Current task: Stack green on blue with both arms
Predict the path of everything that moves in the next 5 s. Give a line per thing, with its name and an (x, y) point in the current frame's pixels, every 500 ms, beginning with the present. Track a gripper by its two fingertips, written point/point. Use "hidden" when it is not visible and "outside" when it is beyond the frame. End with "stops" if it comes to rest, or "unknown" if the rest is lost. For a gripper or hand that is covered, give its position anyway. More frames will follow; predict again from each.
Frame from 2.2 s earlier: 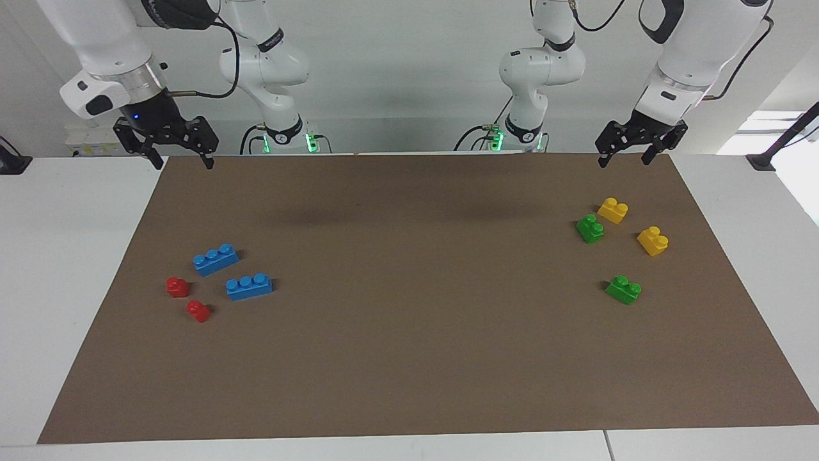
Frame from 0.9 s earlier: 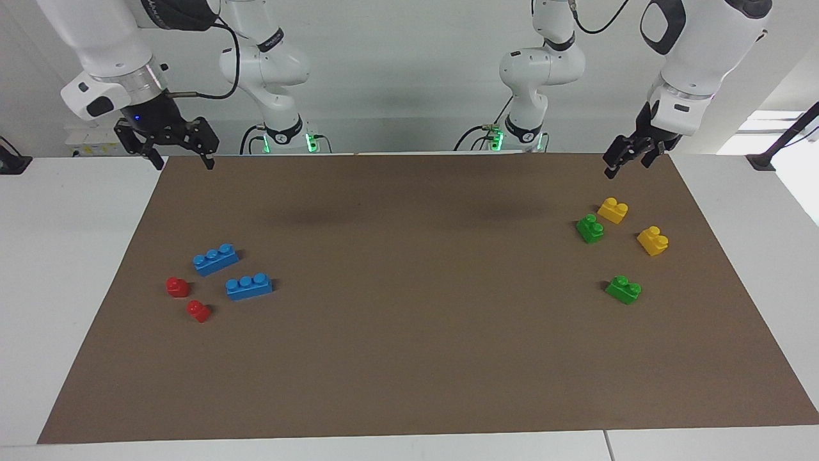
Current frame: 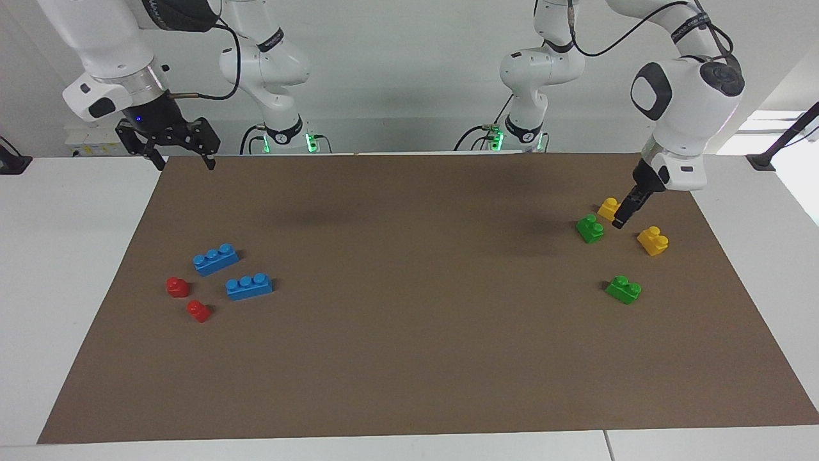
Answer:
long blue brick: (250, 287) (250, 287) (250, 287) (250, 287) (250, 287) (250, 287) (250, 287) (250, 287) (250, 287) (250, 286) (271, 280)
robot's left gripper: (619, 226)/(637, 206) (622, 252)/(635, 229) (627, 272)/(636, 249) (632, 290)/(639, 266) (627, 299)/(634, 274) (624, 300)/(630, 275) (629, 306)/(635, 280) stops
robot's right gripper: (164, 167)/(210, 166) (160, 170)/(207, 169) (164, 178)/(199, 190) (199, 205)/(206, 232) (209, 245)/(212, 273) (223, 261)/(225, 290) (231, 268)/(231, 298) (236, 271)/(236, 299) (237, 276)/(237, 302) (239, 285)/(239, 296) (242, 286)/(242, 297)

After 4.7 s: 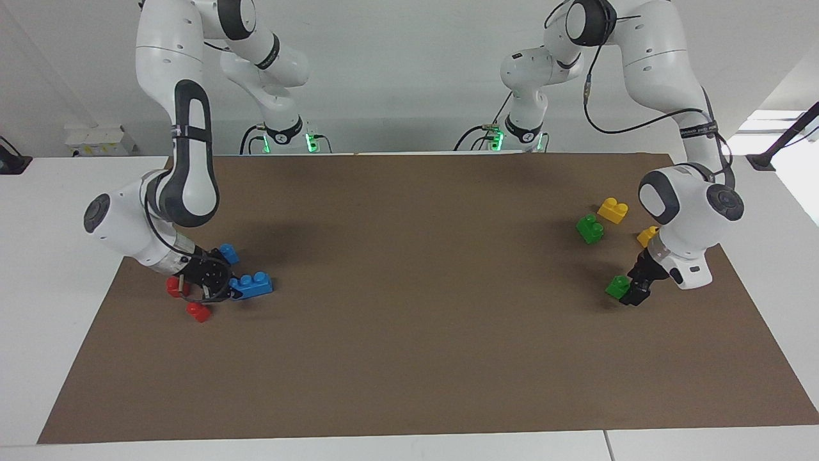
long blue brick: (251, 286) (290, 276) (327, 265) (377, 264) (392, 260) (403, 262) (408, 262) stops
green brick: (623, 289) (623, 289) (623, 288) (617, 276) (590, 259) (510, 241) (462, 233) (430, 232) (422, 242) (418, 248) (416, 249)
robot's left gripper: (627, 302)/(633, 279) (629, 299)/(632, 288) (630, 299)/(632, 289) (624, 287)/(626, 277) (588, 265)/(586, 253) (515, 249)/(512, 237) (461, 238)/(458, 228) (436, 239)/(433, 229) (428, 251)/(425, 241) (426, 257)/(423, 248) (424, 257)/(421, 248)
robot's right gripper: (240, 286)/(241, 296) (258, 281)/(257, 292) (322, 261)/(323, 273) (365, 261)/(364, 273) (383, 257)/(382, 268) (394, 260)/(394, 270) stops

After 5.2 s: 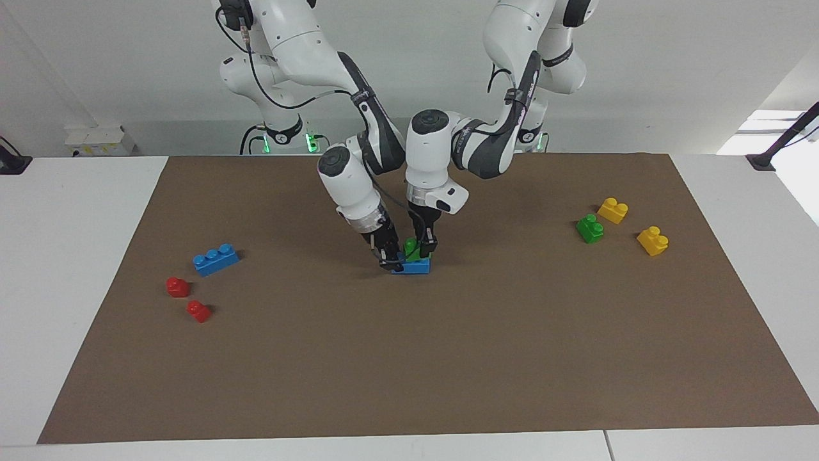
robot's left gripper: (424, 257)/(421, 248) (424, 258)/(421, 250) (424, 262)/(421, 253) (428, 275)/(422, 257) (430, 276)/(421, 253) (440, 268)/(430, 245) (457, 258)/(445, 234) (491, 251)/(480, 226) (533, 243)/(528, 214) (574, 225)/(573, 197) (602, 204)/(612, 179)
robot's right gripper: (400, 261)/(400, 271) (400, 262)/(400, 271) (400, 262)/(400, 272) (399, 262)/(399, 272) (392, 260)/(391, 280) (382, 264)/(379, 286) (335, 256)/(332, 284) (282, 242)/(292, 268) (235, 226)/(262, 238) (203, 203)/(242, 205) (187, 195)/(232, 191)

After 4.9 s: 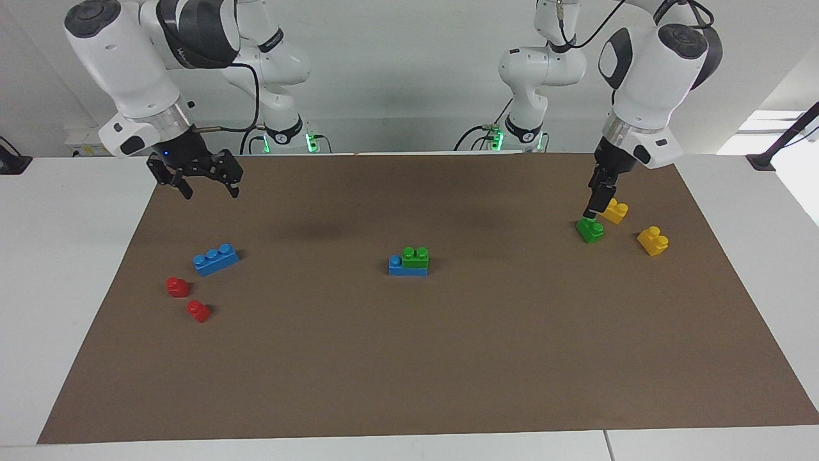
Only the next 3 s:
robot's left gripper: (600, 206)/(608, 181) (617, 187)/(644, 172) (614, 178)/(652, 174) (613, 178)/(650, 173) (610, 187)/(647, 180) (603, 188)/(639, 182) (614, 182)/(652, 176)
robot's right gripper: (188, 195)/(232, 192) (186, 194)/(231, 189) (184, 191)/(229, 187) (179, 187)/(224, 186) (174, 184)/(220, 183) (171, 171)/(217, 170) (169, 169)/(216, 168)

